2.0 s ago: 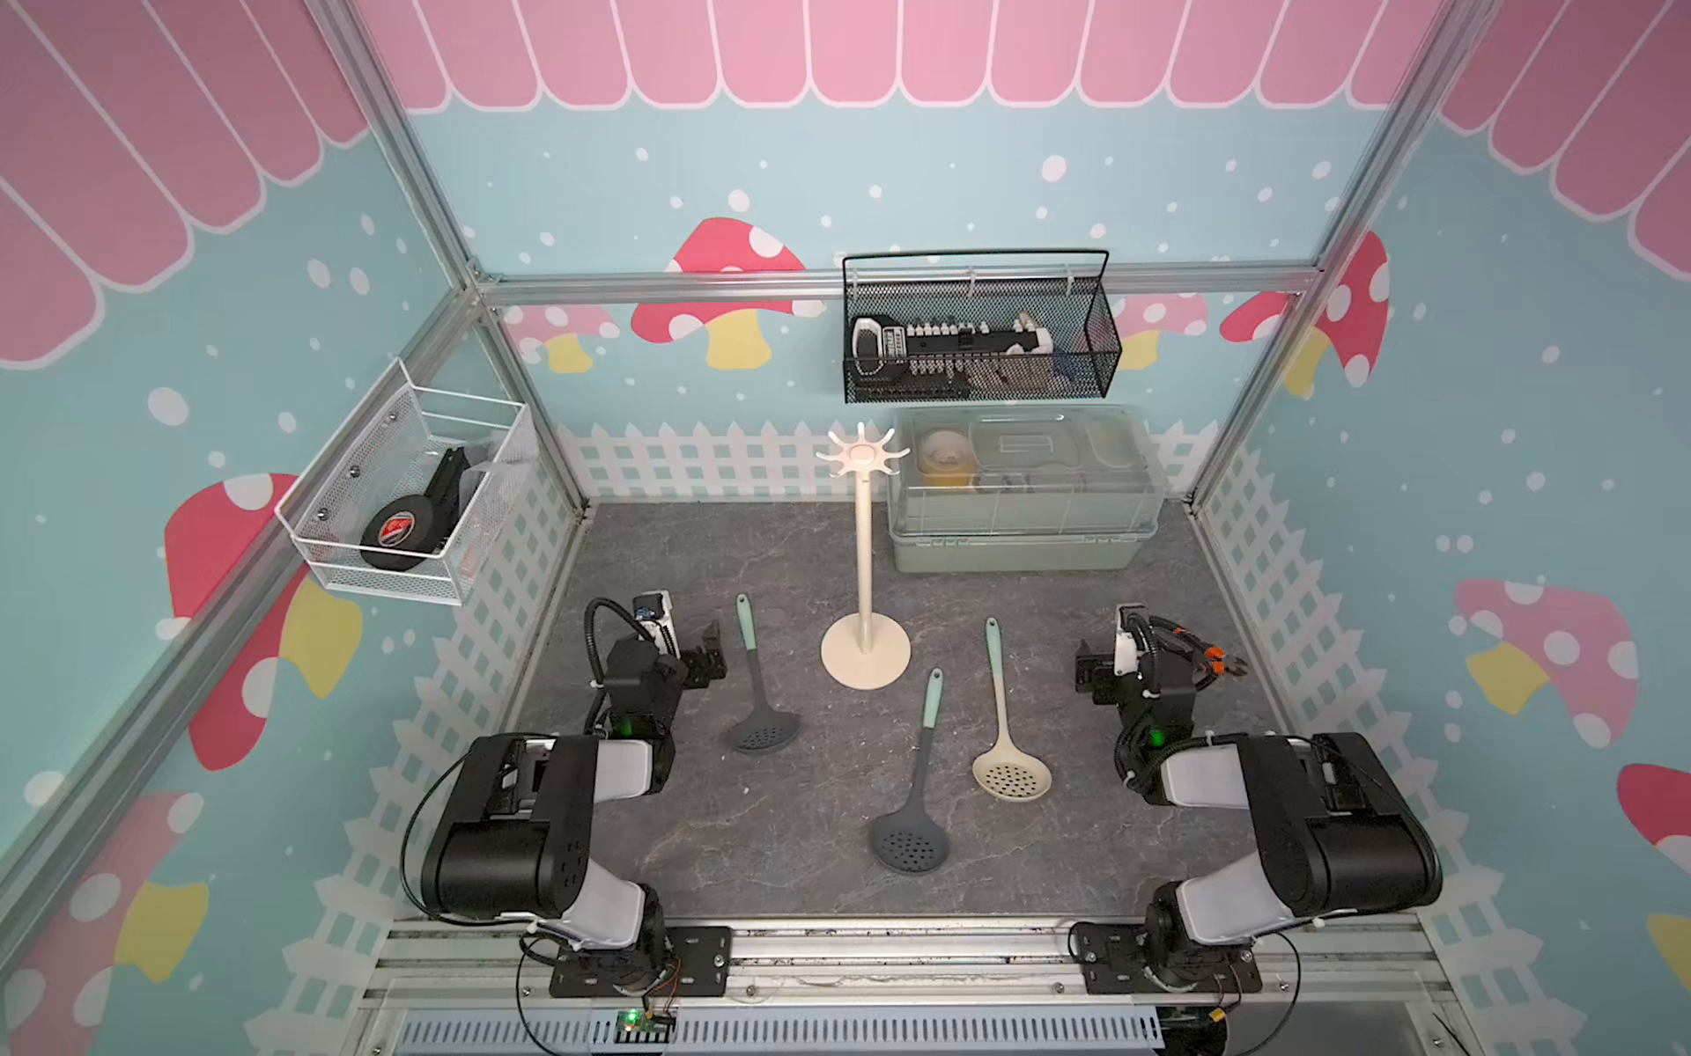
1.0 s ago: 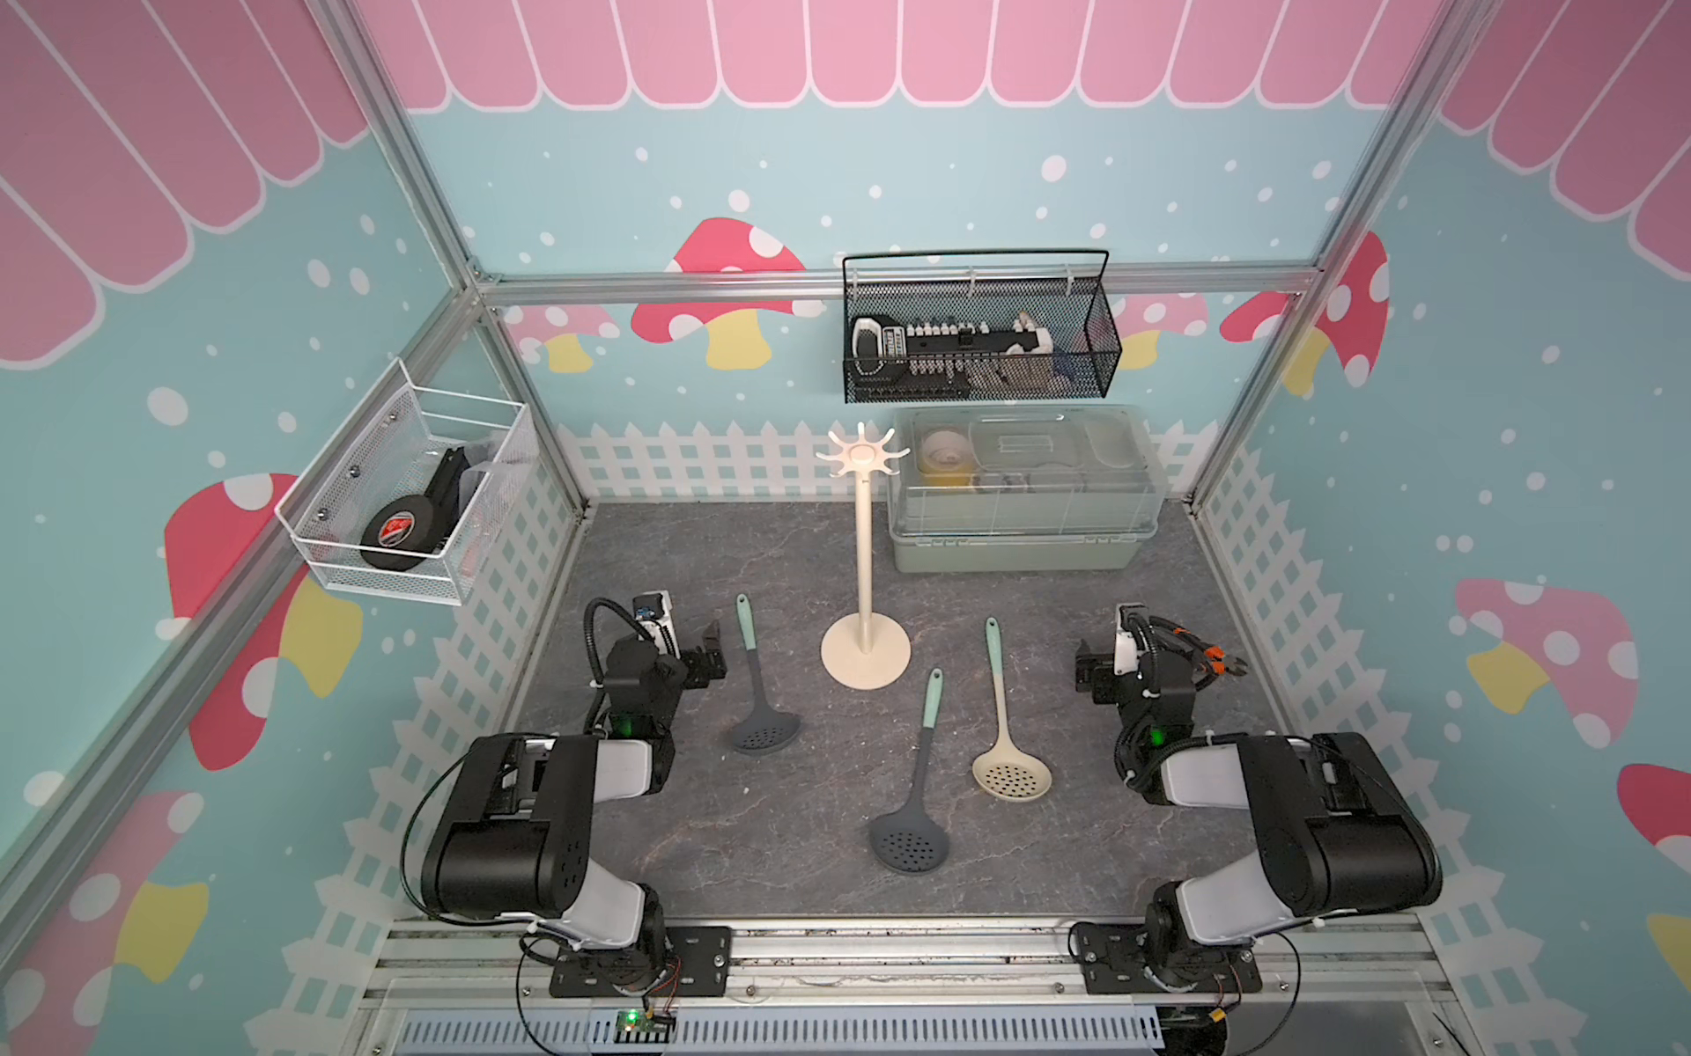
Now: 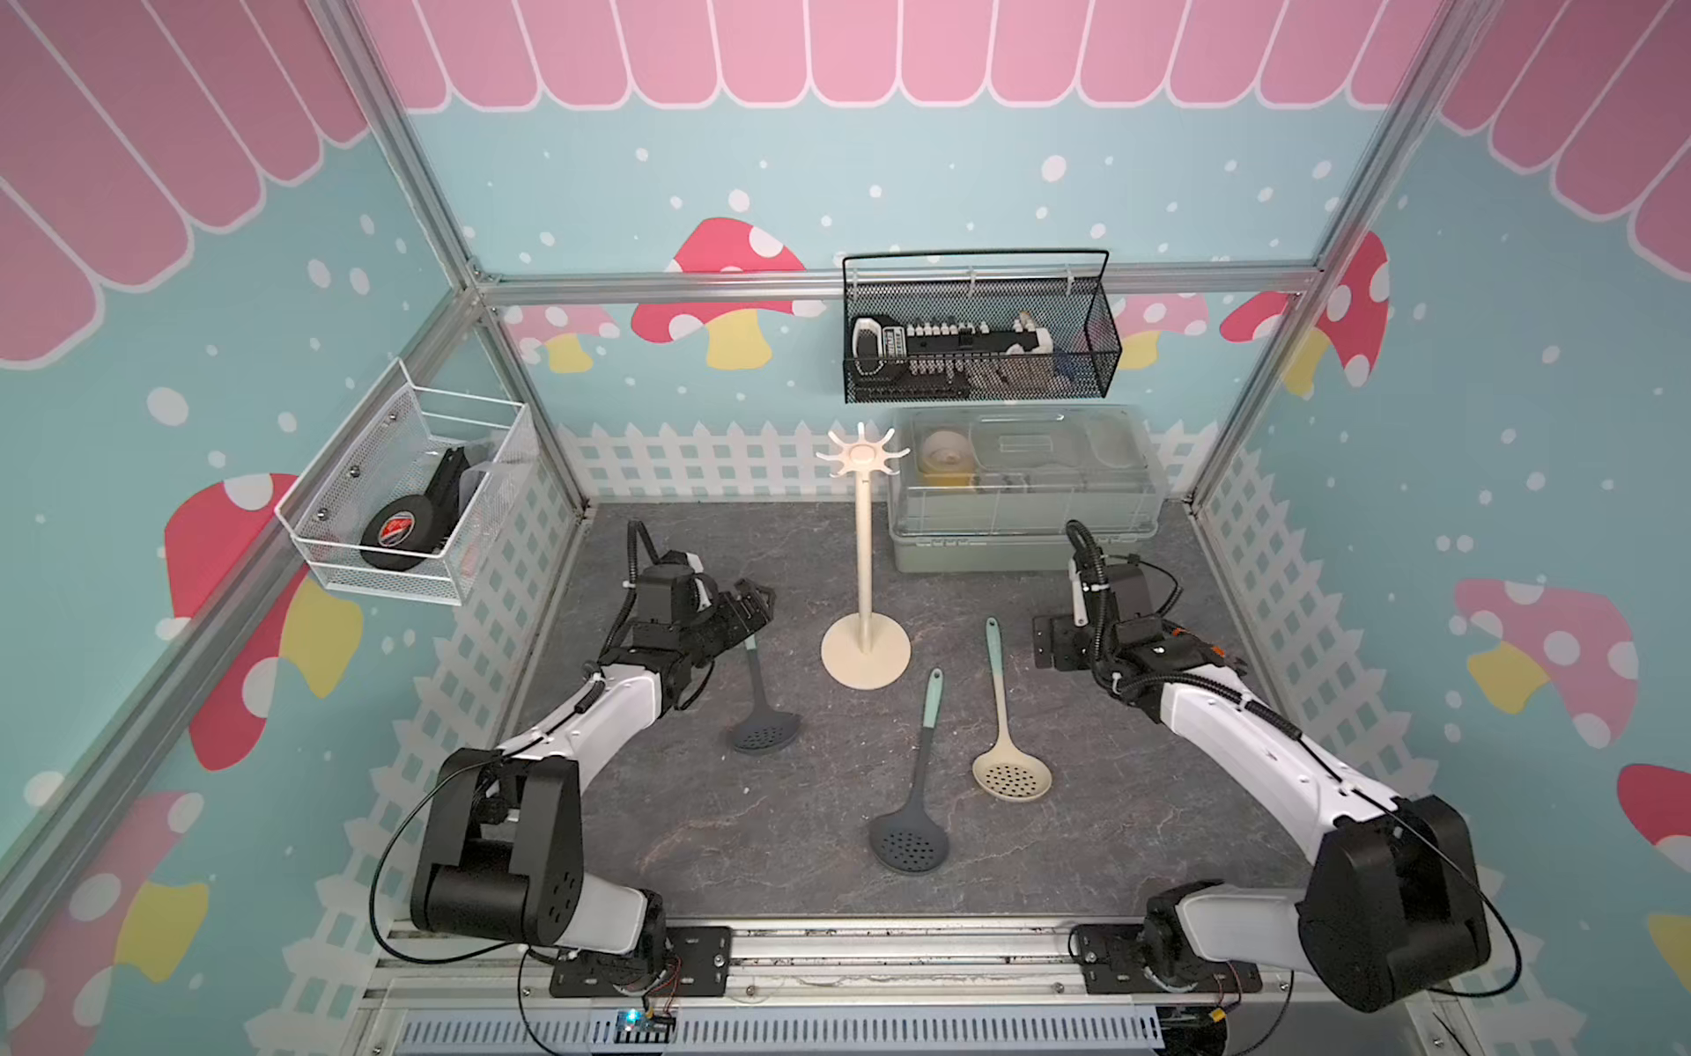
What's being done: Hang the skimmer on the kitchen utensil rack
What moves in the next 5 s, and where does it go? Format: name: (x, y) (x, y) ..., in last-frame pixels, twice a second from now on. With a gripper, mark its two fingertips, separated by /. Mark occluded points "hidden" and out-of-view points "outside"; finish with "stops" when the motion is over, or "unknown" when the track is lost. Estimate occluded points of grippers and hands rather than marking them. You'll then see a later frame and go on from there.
cream skimmer with mint handle: (1007, 723) (1007, 723) (1007, 723) (1014, 695) (1026, 647) (1008, 616) (974, 612) (955, 618) (950, 620) (945, 619) (934, 618)
robot's left gripper: (728, 626)/(772, 594) (760, 650)/(791, 615) (726, 649)/(768, 616) (735, 689)/(767, 646) (721, 673)/(757, 634) (715, 672)/(753, 634) (719, 672)/(756, 634) (723, 675)/(760, 637) stops
robot's right gripper: (1039, 631)/(1108, 626) (1003, 693)/(1057, 686) (991, 702)/(1030, 698) (991, 694)/(1003, 694) (1006, 619)/(1013, 618) (996, 566)/(1002, 564) (944, 572)/(949, 570) (933, 580)/(938, 577) (927, 582)/(931, 580) stops

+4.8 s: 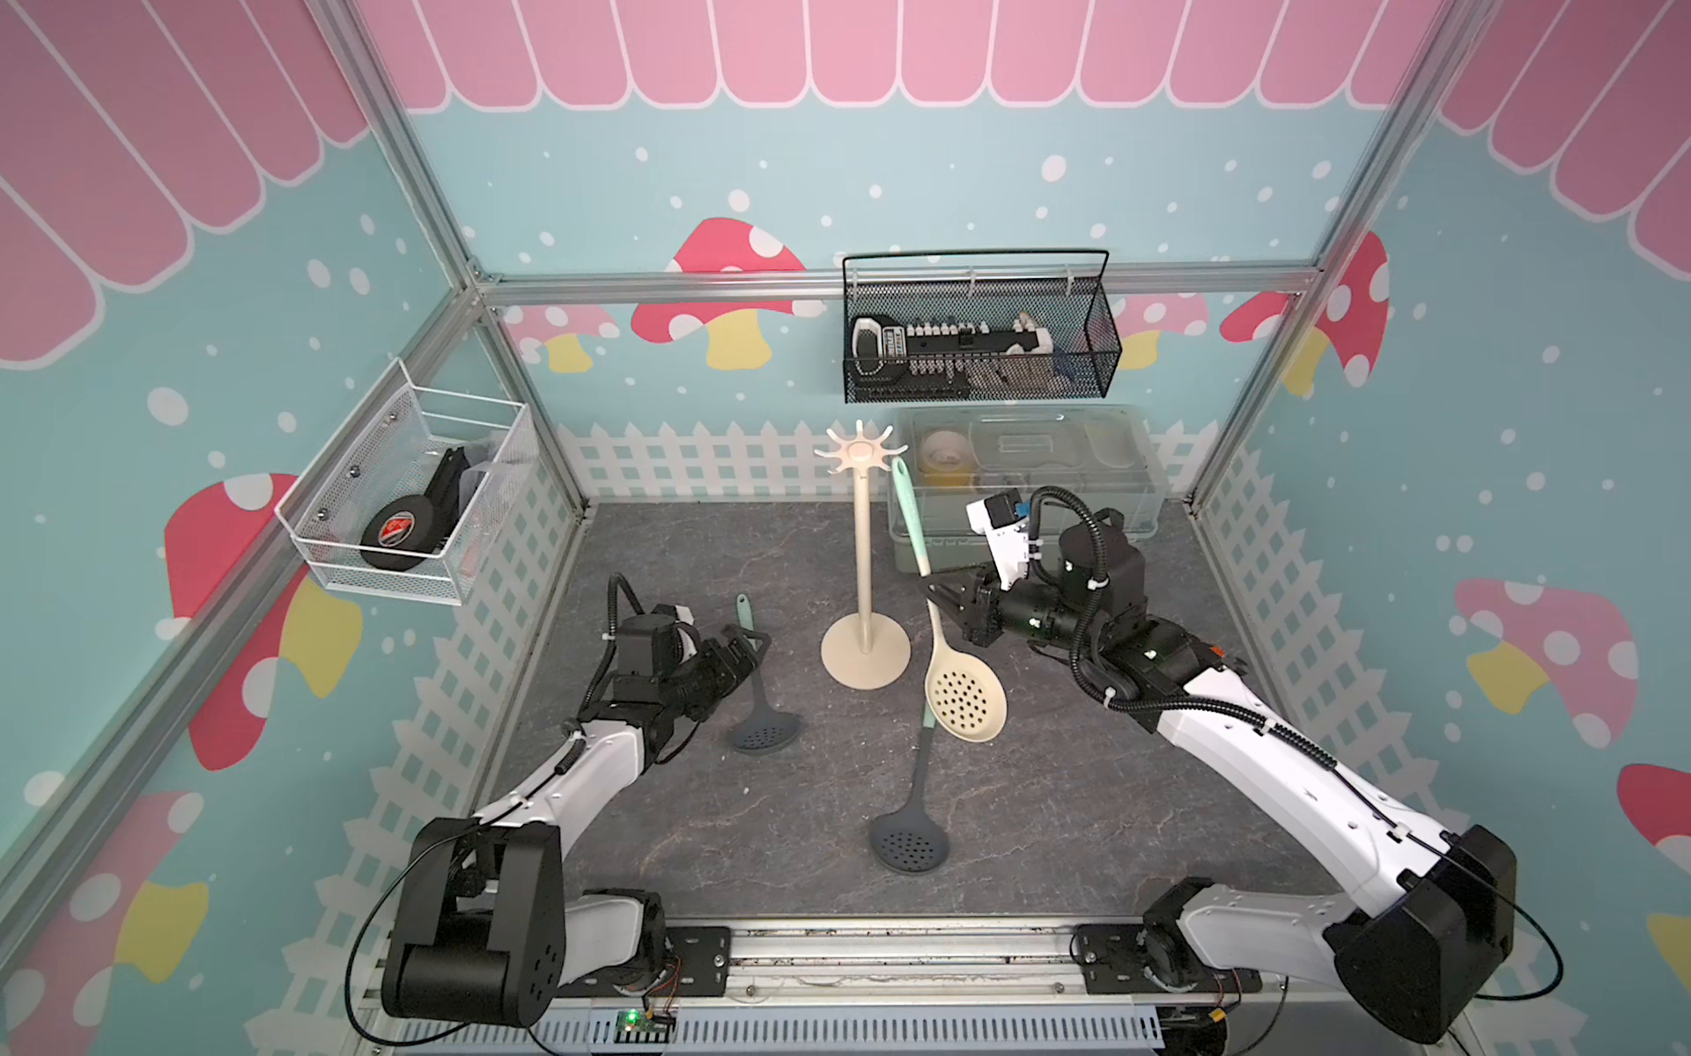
cream skimmer with mint handle: (943, 618) (919, 618) (908, 599) (904, 564) (893, 577) (895, 587) (902, 575) (894, 574) stops
dark grey skimmer with mint handle: (914, 789) (914, 789) (914, 789) (914, 789) (914, 789) (914, 789) (914, 789) (912, 785) (909, 782) (947, 792) (1014, 776)
robot's left gripper: (732, 678)/(769, 640) (736, 679)/(773, 642) (745, 681)/(783, 646) (770, 639)/(813, 613) (794, 619)/(838, 596) (764, 624)/(814, 601) (731, 645)/(785, 619) (720, 650)/(774, 624) stops
robot's right gripper: (919, 582)/(924, 580) (904, 583)/(908, 581) (889, 579)/(893, 577) (887, 598)/(933, 578) (934, 655)/(979, 640) (954, 739)/(989, 736) (930, 752)/(960, 752) (912, 750)/(933, 751) (906, 743)/(914, 744) (930, 747)/(935, 748) (1023, 734)/(1027, 735)

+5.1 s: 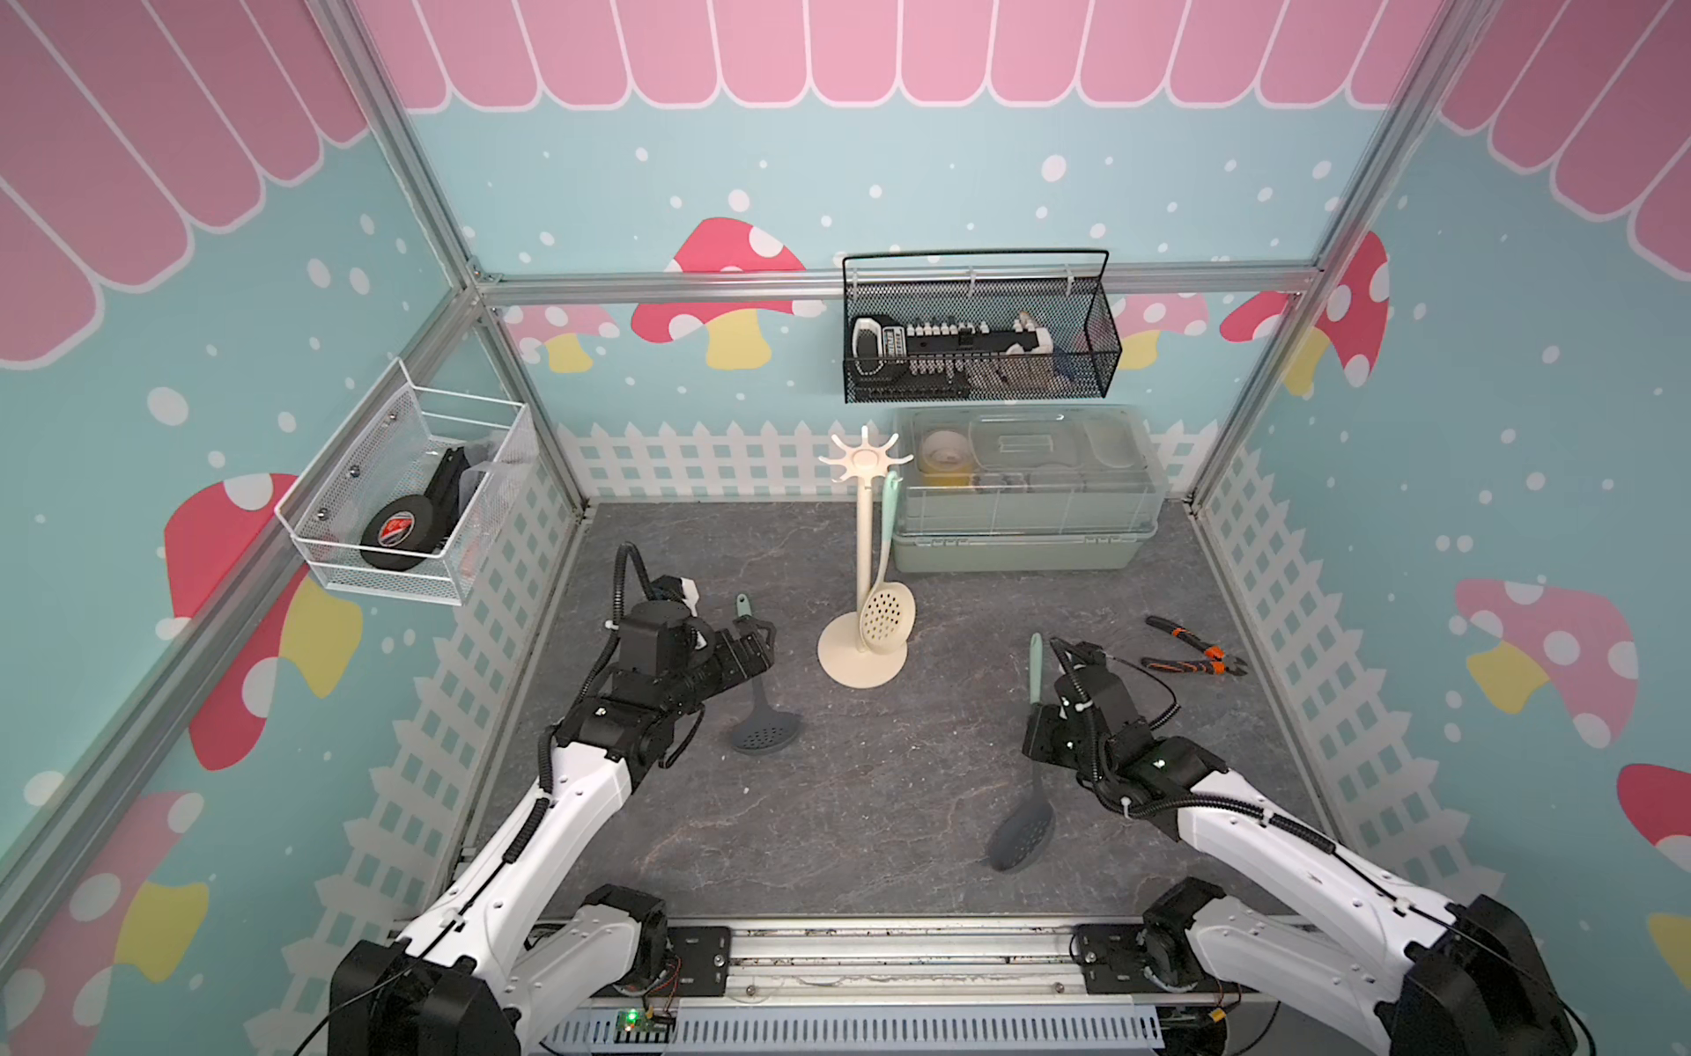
dark grey skimmer with mint handle: (1028, 771) (999, 649) (962, 626) (925, 623) (912, 638) (903, 648) (901, 645) (899, 644) (898, 640) (900, 637) (886, 624)
robot's right gripper: (1030, 721)/(1034, 721) (996, 601)/(999, 601) (953, 575)/(956, 574) (911, 575)/(913, 573) (897, 587)/(898, 585) (886, 598)/(887, 597) (887, 594)/(888, 593) (885, 594)/(886, 593) (889, 592)/(889, 590) (891, 587)/(892, 586) (875, 573)/(876, 573)

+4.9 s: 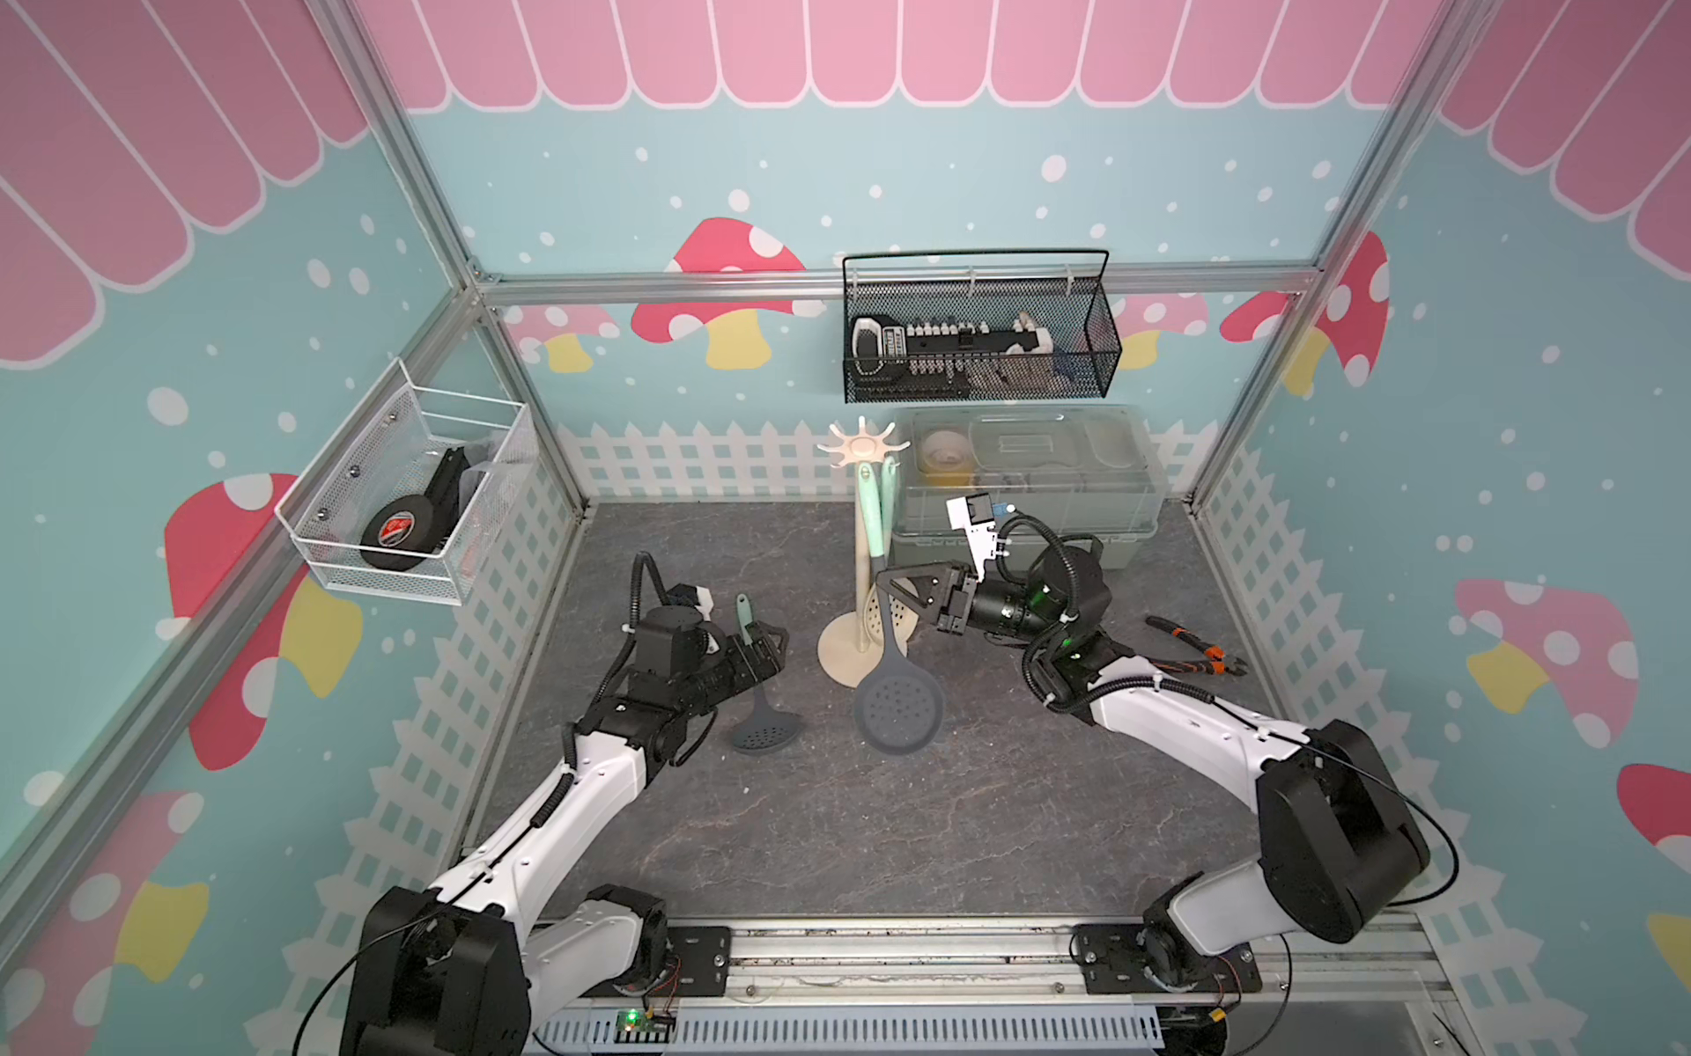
cream skimmer with mint handle: (885, 570) (890, 568) (897, 559) (894, 561) (904, 554) (901, 558) (896, 561) (896, 540) (904, 534) (915, 546) (924, 549)
dark grey skimmer with mint handle: (888, 626) (879, 619) (879, 592) (873, 588) (882, 580) (882, 586) (880, 590) (879, 570) (886, 565) (907, 576) (921, 576)
cream utensil rack: (861, 557) (861, 557) (863, 559) (862, 562) (872, 556) (868, 558) (861, 561) (860, 554) (876, 554) (890, 565) (898, 565)
robot's left gripper: (736, 662)/(786, 635) (734, 664)/(785, 638) (747, 661)/(797, 636) (790, 598)/(845, 585) (808, 548)/(864, 540) (812, 556)/(865, 551) (822, 568)/(875, 566) (857, 543)/(880, 543) (872, 540)/(880, 541) (885, 558)/(895, 559) (900, 548)/(910, 548)
robot's right gripper: (880, 576)/(880, 575) (873, 573)/(873, 572) (881, 576)/(899, 577) (930, 589)/(971, 581) (952, 613)/(994, 600) (953, 614)/(995, 601) (950, 612)/(991, 600) (949, 611)/(990, 600) (951, 612)/(992, 600) (968, 617)/(1012, 603) (986, 624)/(1034, 609)

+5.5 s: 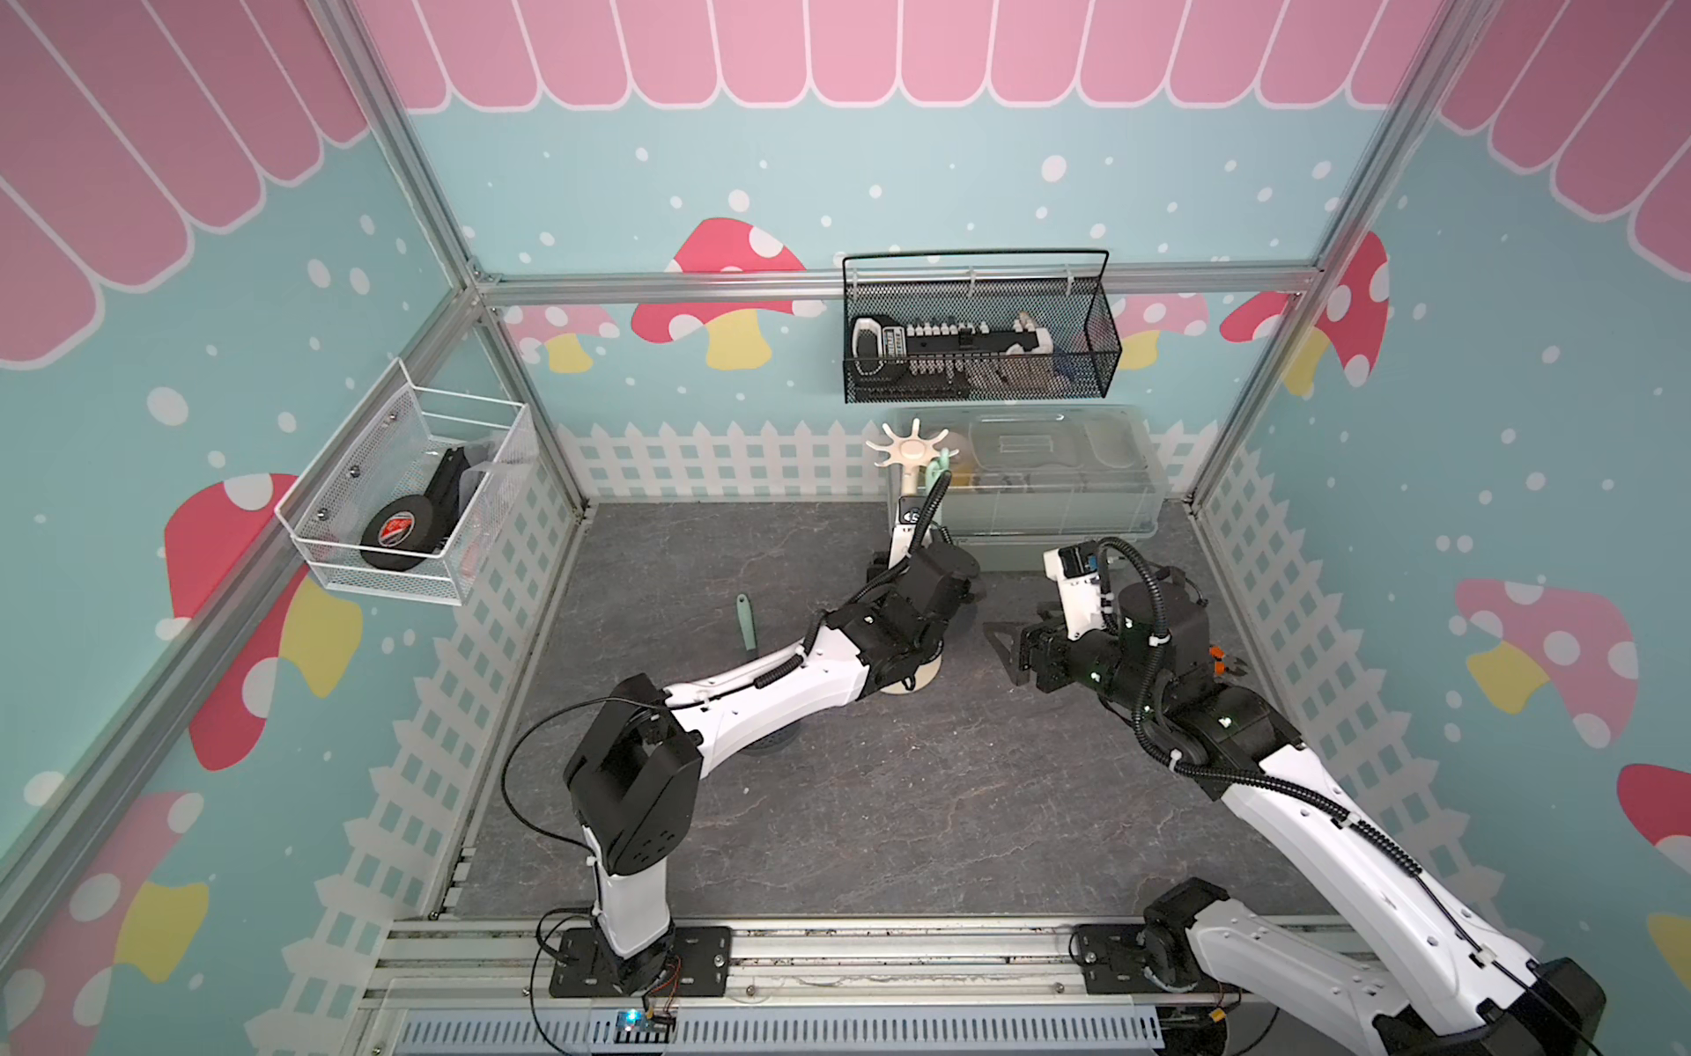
dark grey skimmer with mint handle: (758, 689) (758, 689) (758, 689) (758, 688) (761, 686) (774, 686) (779, 673) (769, 631) (779, 610) stops
robot's left gripper: (891, 547)/(922, 547) (852, 557)/(911, 558) (782, 612)/(856, 611) (710, 719)/(777, 693) (722, 778)/(771, 741) (736, 749)/(745, 740) (735, 736)/(737, 734) (736, 710)/(738, 708) (753, 694)/(754, 693) stops
robot's right gripper: (985, 627)/(1036, 609) (982, 628)/(1037, 608) (978, 629)/(1033, 609) (967, 628)/(1019, 611) (966, 627)/(1015, 611) (967, 627)/(1015, 611) (962, 633)/(1005, 615) (916, 643)/(942, 613) (857, 656)/(879, 629) (795, 621)/(819, 604) (773, 600)/(778, 596)

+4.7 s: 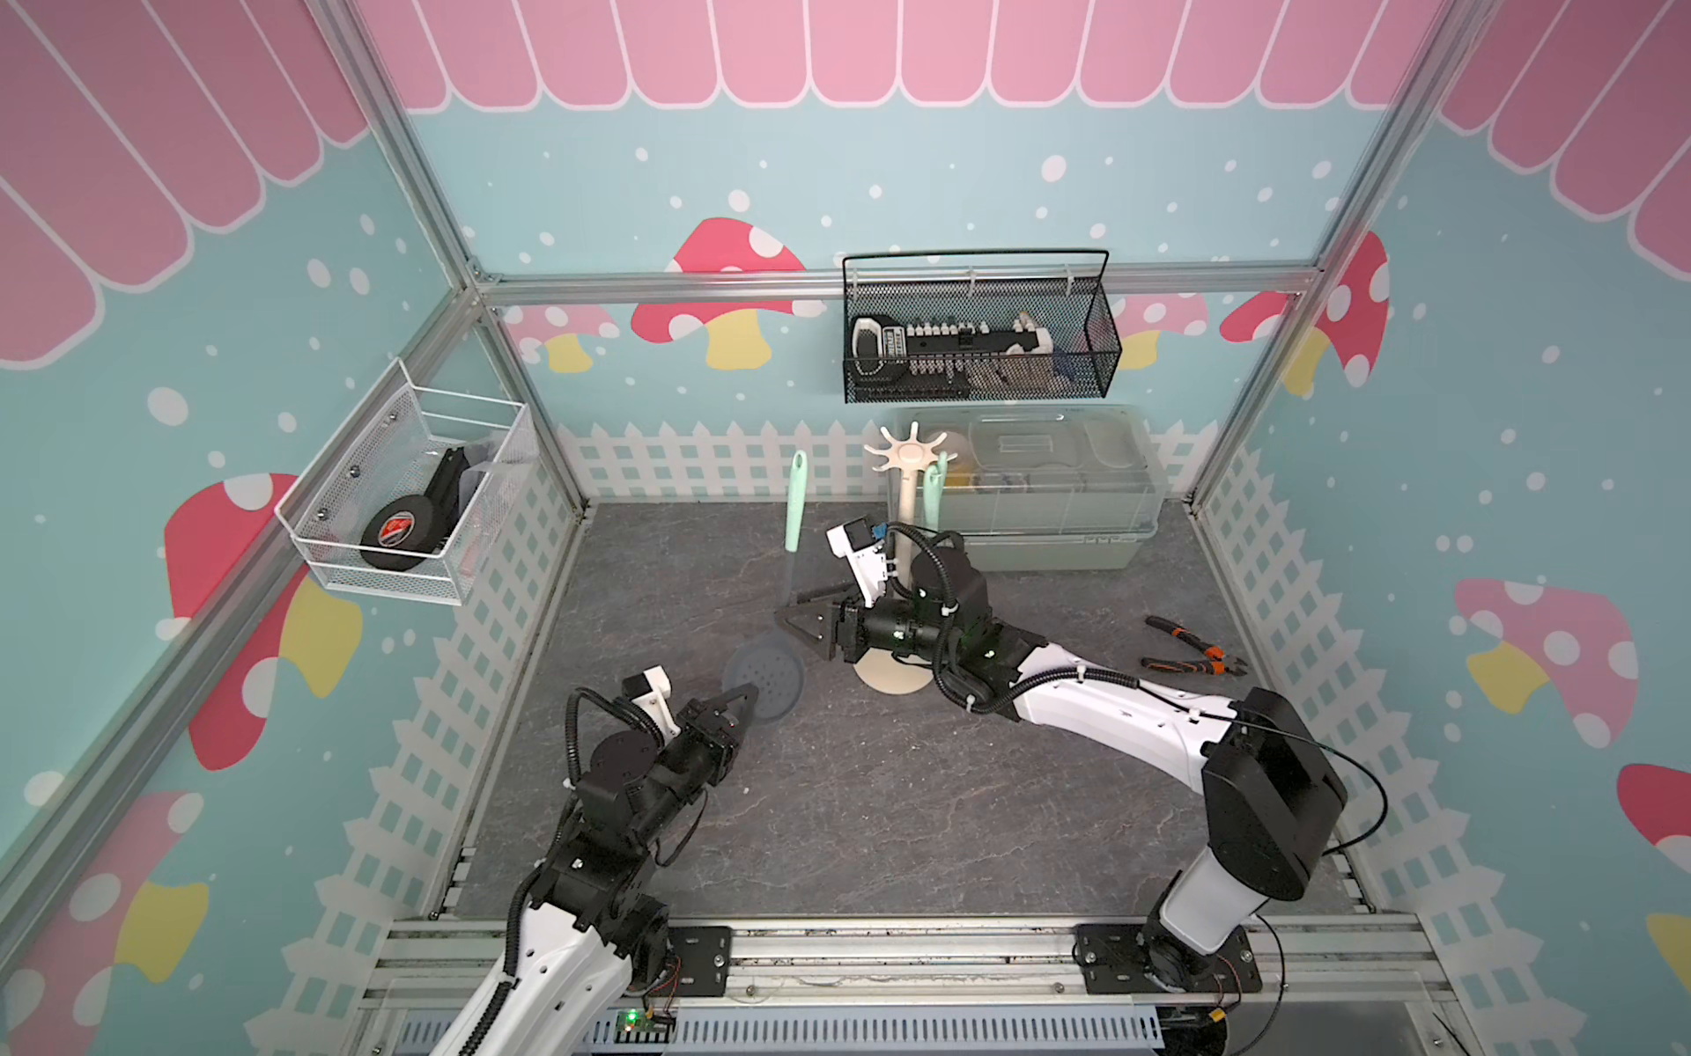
dark grey skimmer with mint handle: (777, 607) (782, 610) (856, 620) (888, 626) (880, 629) (880, 633) (880, 631) (882, 627) (897, 611) stops
robot's left gripper: (754, 692)/(755, 690) (754, 699)/(758, 685) (720, 700)/(742, 664) (719, 689)/(761, 654) (715, 686)/(758, 652) (716, 687)/(758, 652) (716, 688)/(758, 652) (717, 687)/(759, 652) (719, 689)/(763, 651) (681, 647)/(737, 610) (607, 660)/(668, 631)
robot's right gripper: (777, 615)/(798, 600) (776, 598)/(778, 597) (846, 608)/(848, 606) (871, 618)/(871, 617) (866, 612)/(866, 611) (868, 617)/(868, 616) (869, 616)/(869, 615) (867, 607)/(867, 607) (880, 610)/(895, 612) (972, 657)/(1011, 657) (1064, 628)/(1127, 636)

